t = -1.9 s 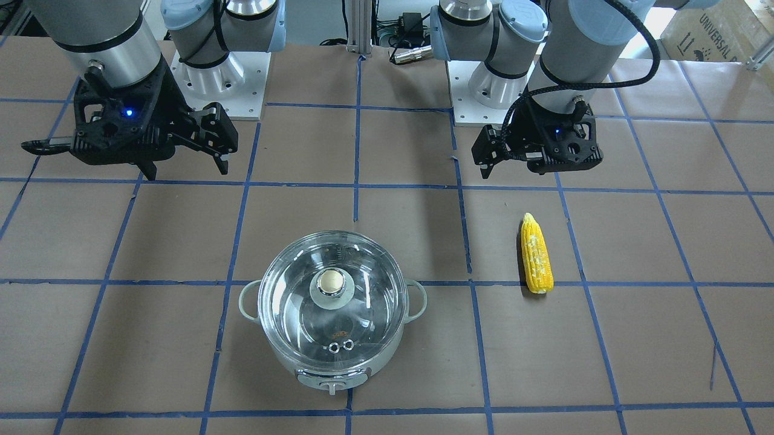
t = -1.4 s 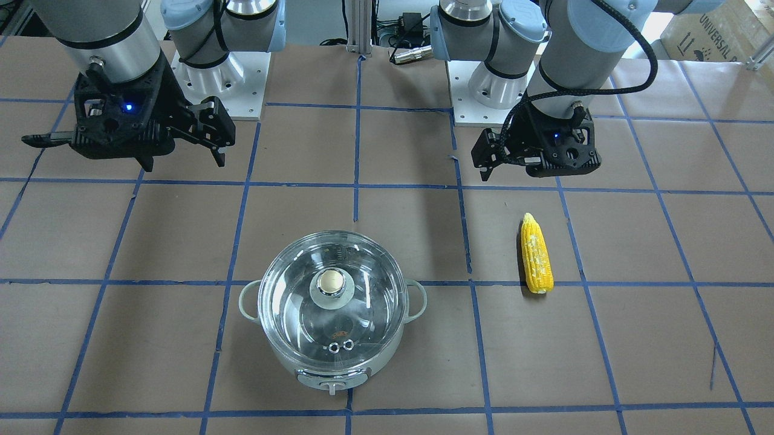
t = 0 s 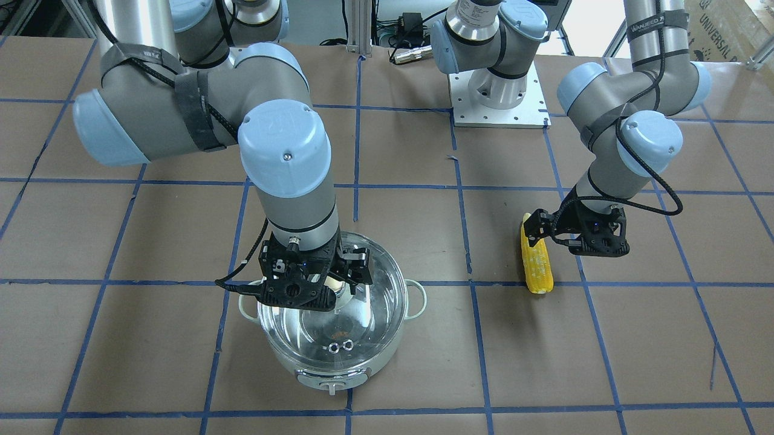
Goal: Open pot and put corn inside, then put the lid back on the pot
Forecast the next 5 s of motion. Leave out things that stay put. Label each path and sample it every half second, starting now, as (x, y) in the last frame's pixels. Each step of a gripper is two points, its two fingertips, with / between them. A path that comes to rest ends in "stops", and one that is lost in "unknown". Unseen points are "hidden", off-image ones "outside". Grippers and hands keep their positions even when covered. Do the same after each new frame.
glass pot lid with knob: (331, 297) (331, 297) (331, 297) (331, 297) (320, 299) (251, 311) (182, 323) (160, 326) stops
yellow corn cob: (536, 254) (536, 254) (536, 254) (535, 254) (532, 251) (520, 235) (508, 218) (423, 250) (394, 272) (374, 292) (360, 307)
robot's left gripper: (574, 246)/(531, 243) (569, 257)/(527, 255) (561, 268)/(520, 265) (554, 271)/(519, 268) (550, 271)/(534, 270) (570, 253)/(560, 253) (524, 238)/(515, 240) (431, 266)/(421, 267) (378, 289)/(368, 290) (370, 312)/(359, 312) (365, 324)/(355, 324)
robot's right gripper: (352, 288)/(297, 283) (364, 291)/(311, 286) (360, 291)/(313, 287) (350, 291)/(318, 288) (347, 285)/(317, 282) (290, 291)/(256, 290) (199, 311)/(164, 312) (167, 318)/(133, 320) stops

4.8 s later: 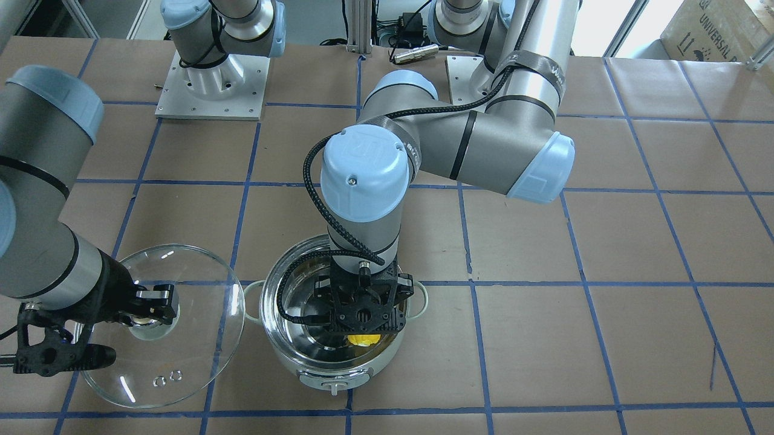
glass pot lid with knob: (160, 325) (161, 324) (162, 324) (164, 323) (193, 319) (261, 309) (312, 302) (321, 301) (330, 300) stops
yellow corn cob: (362, 304) (357, 311) (352, 316) (340, 313) stops
robot's left gripper: (368, 319)/(357, 319) (363, 329)/(352, 330) (370, 326)/(341, 328) (386, 317)/(329, 321) (460, 306)/(401, 305) (531, 252)/(470, 248) (559, 204)/(501, 202) (559, 193)/(502, 192) (554, 179)/(499, 178) stops
robot's right gripper: (169, 316)/(135, 318) (170, 315)/(136, 317) (169, 315)/(135, 317) (170, 314)/(135, 316) (214, 300)/(179, 302) (295, 285)/(262, 284) (331, 295)/(300, 290) (343, 298)/(313, 292) (348, 295)/(320, 289) stops

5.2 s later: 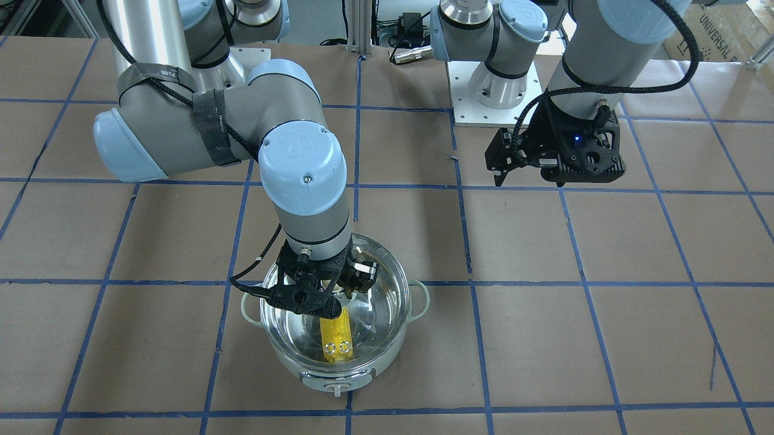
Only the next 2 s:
robot's right gripper: (348, 292)/(320, 286) (351, 296)/(305, 286) (295, 291)/(235, 286) (216, 210)/(149, 214) (201, 158)/(135, 158)

